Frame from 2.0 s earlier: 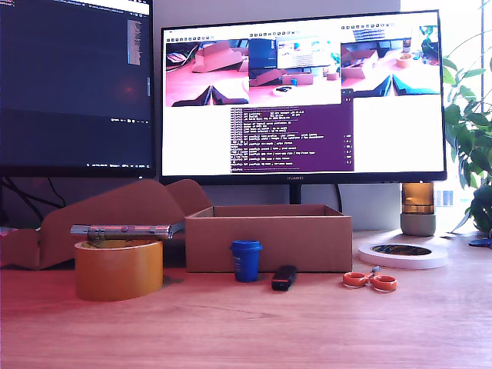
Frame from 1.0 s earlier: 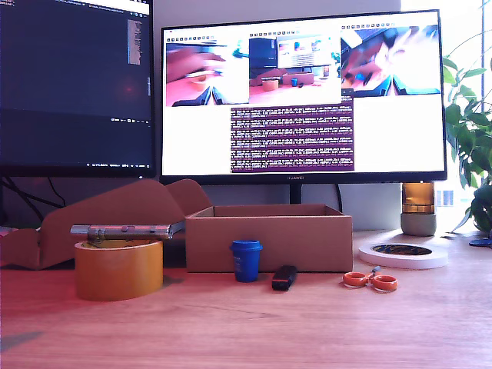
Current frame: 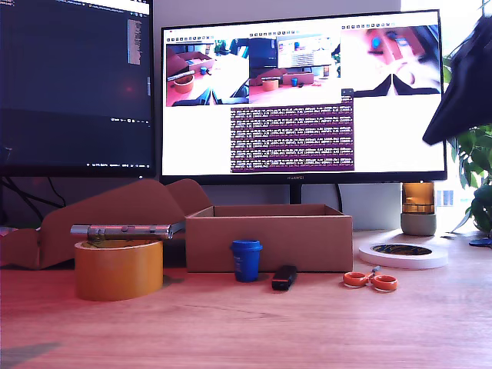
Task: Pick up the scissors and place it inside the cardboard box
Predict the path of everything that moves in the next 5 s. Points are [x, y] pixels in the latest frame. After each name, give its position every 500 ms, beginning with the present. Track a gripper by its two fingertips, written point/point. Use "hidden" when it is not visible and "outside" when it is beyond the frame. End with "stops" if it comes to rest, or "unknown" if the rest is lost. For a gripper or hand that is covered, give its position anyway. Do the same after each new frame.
orange-handled scissors: [371, 280] [371, 280] [371, 280] [371, 280] [371, 280] [371, 280] [372, 281] [375, 284] [375, 287] [369, 289] [366, 290]
right gripper: [424, 139]/[430, 145] [400, 177]/[412, 184] [377, 215]/[394, 224] [358, 245]/[380, 256] [363, 257]/[383, 266] [366, 273]/[387, 281] [364, 274]/[384, 282] [366, 278]/[386, 285] [365, 282]/[384, 287] [359, 284]/[379, 289] [356, 286]/[376, 291]

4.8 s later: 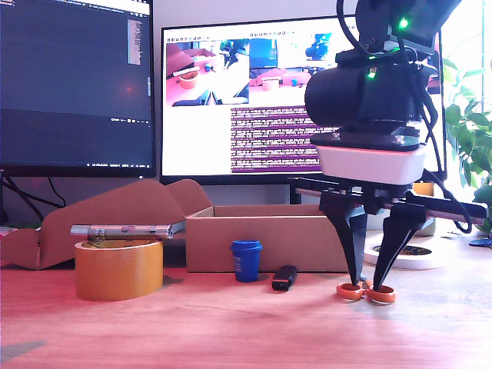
orange-handled scissors: [366, 290] [367, 291] [352, 290] [343, 290] [341, 290] [341, 291] [340, 291] [337, 291] stops
right gripper: [355, 285]/[375, 291] [358, 286]/[377, 292] [347, 284]/[363, 293] [339, 283]/[356, 294] [333, 284]/[357, 295] [331, 284]/[358, 296] [332, 284]/[355, 295] [322, 265]/[343, 275] [340, 265]/[375, 270] [327, 266]/[360, 273] [324, 277]/[355, 284]

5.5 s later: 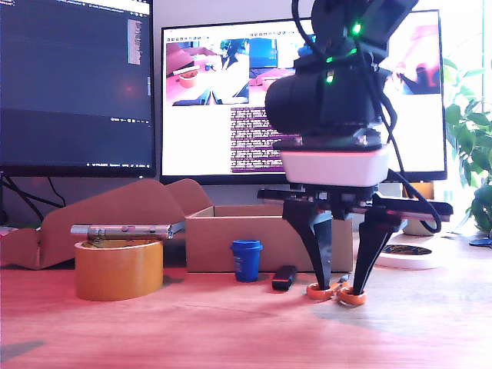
orange-handled scissors: [337, 291] [339, 292] [341, 292] [341, 288] [329, 266] [318, 244] [306, 220] [293, 187] [280, 154] [260, 158] [253, 152]
open cardboard box: [208, 231] [208, 231] [208, 231] [206, 231] [199, 231] [192, 231] [186, 231] stops
right gripper: [324, 291]/[357, 296] [327, 291]/[354, 296] [330, 292]/[351, 296] [331, 288]/[346, 292] [319, 265]/[333, 271] [307, 243]/[320, 250] [295, 218]/[306, 226] [281, 183]/[290, 191] [267, 148]/[273, 157] [245, 149]/[249, 155] [243, 134]/[247, 138]

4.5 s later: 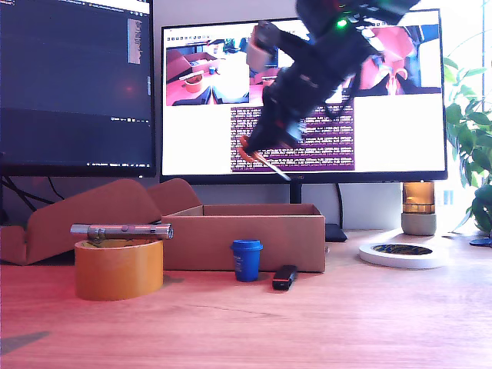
orange-handled scissors: [260, 158] [253, 152] [258, 182] [260, 208] hidden hidden hidden hidden hidden hidden hidden
right gripper: [245, 149]/[249, 155] [243, 134]/[247, 138] [248, 172]/[252, 175] [251, 203]/[255, 206] [251, 214]/[260, 215] [259, 187]/[269, 187] [272, 141]/[279, 142] [285, 95]/[289, 97] [321, 108]/[326, 110] [375, 157]/[380, 160] [421, 138]/[425, 141]

